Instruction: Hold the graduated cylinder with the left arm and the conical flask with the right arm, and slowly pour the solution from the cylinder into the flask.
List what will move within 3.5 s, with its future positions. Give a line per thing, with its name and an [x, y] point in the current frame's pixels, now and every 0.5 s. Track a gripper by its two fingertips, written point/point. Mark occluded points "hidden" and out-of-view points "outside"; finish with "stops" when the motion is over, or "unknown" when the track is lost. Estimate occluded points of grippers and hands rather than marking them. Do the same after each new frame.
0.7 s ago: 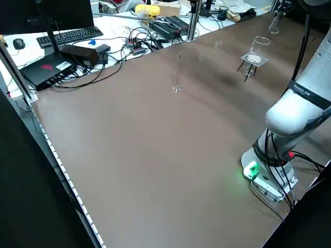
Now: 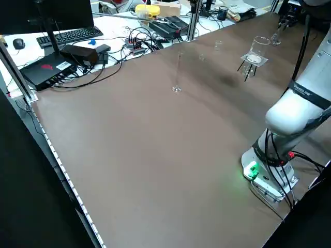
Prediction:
black robot gripper: [279, 25]/[285, 27] [279, 24]/[288, 26] [279, 23]/[290, 26] [280, 22]/[292, 25] outside outside outside outside

